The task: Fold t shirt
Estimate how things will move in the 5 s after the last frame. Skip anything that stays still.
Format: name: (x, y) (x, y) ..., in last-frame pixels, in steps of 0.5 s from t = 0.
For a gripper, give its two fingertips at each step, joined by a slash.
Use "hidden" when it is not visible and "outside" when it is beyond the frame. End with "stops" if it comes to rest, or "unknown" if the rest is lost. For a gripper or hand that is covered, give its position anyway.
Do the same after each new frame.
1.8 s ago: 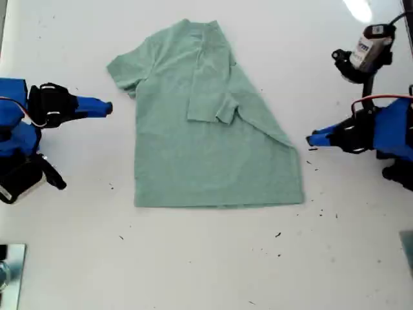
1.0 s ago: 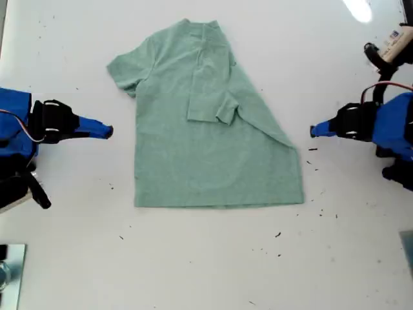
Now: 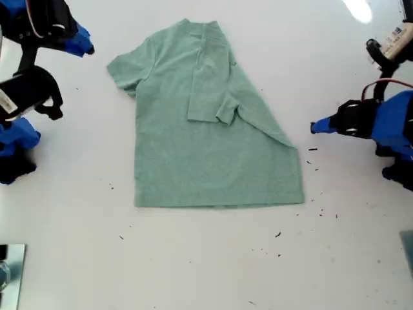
green t-shirt: (203, 128) (203, 128) (201, 128) (197, 128) (204, 133) (209, 137) stops
robot's left gripper: (93, 50)/(95, 50) (101, 57)/(129, 52) (116, 72)/(137, 68) (126, 57)/(126, 56) (142, 41)/(142, 41) (218, 80)/(219, 80) (173, 36)/(191, 33) (105, 96)/(105, 96) (111, 133)/(111, 133) stops
robot's right gripper: (319, 129)/(317, 129) (319, 129)/(317, 129) (318, 133)/(316, 132) (318, 133)/(316, 133) (318, 133)/(316, 133) (317, 134)/(316, 134) (317, 135)/(316, 134) (317, 134)/(315, 134) (312, 129)/(311, 129) (308, 129)/(288, 139) (307, 156)/(278, 169)

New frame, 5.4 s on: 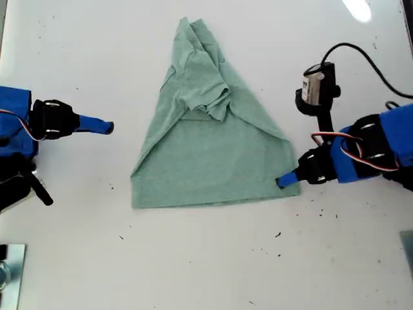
green t-shirt: (210, 138) (213, 137) (216, 137) (214, 137) (208, 138) (208, 138) (208, 138) (208, 138) (208, 138) (197, 141) (197, 137)
robot's left gripper: (111, 133)/(111, 133) (111, 133)/(111, 133) (111, 133)/(111, 133) (111, 133)/(111, 133) (111, 133)/(111, 133) (111, 133)/(111, 133) (104, 145)/(104, 145) (121, 166)/(126, 166) (137, 174)/(163, 179) (145, 193)/(147, 194) (143, 172)/(143, 172)
robot's right gripper: (308, 170)/(287, 178) (305, 170)/(303, 171) (304, 159)/(303, 160) (238, 182)/(237, 183) (223, 184)/(204, 198) (297, 141)/(287, 144) (323, 138)/(321, 139) (320, 138)/(319, 138) stops

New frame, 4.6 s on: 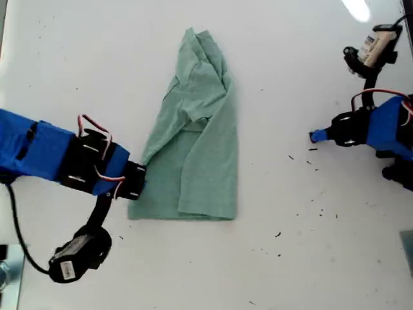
green t-shirt: (194, 142) (198, 136) (205, 132) (207, 132) (207, 132) (207, 132) (207, 132) (208, 132) (206, 138) (205, 136) (203, 125)
robot's left gripper: (139, 190)/(140, 190) (158, 176)/(158, 176) (222, 194)/(229, 199) (181, 124)/(186, 125) (109, 148)/(109, 148) (134, 161)/(134, 161) (177, 196)/(199, 207) (190, 195)/(208, 203) (196, 197)/(196, 197) (199, 230)/(200, 230) (199, 131)/(200, 131)
robot's right gripper: (319, 136)/(317, 136) (318, 136)/(317, 136) (318, 136)/(317, 136) (319, 136)/(317, 136) (319, 136)/(317, 136) (304, 147)/(302, 147) (252, 186)/(230, 200) (244, 196)/(227, 204) (234, 204)/(233, 205) (226, 222)/(224, 223) (218, 119)/(216, 120)

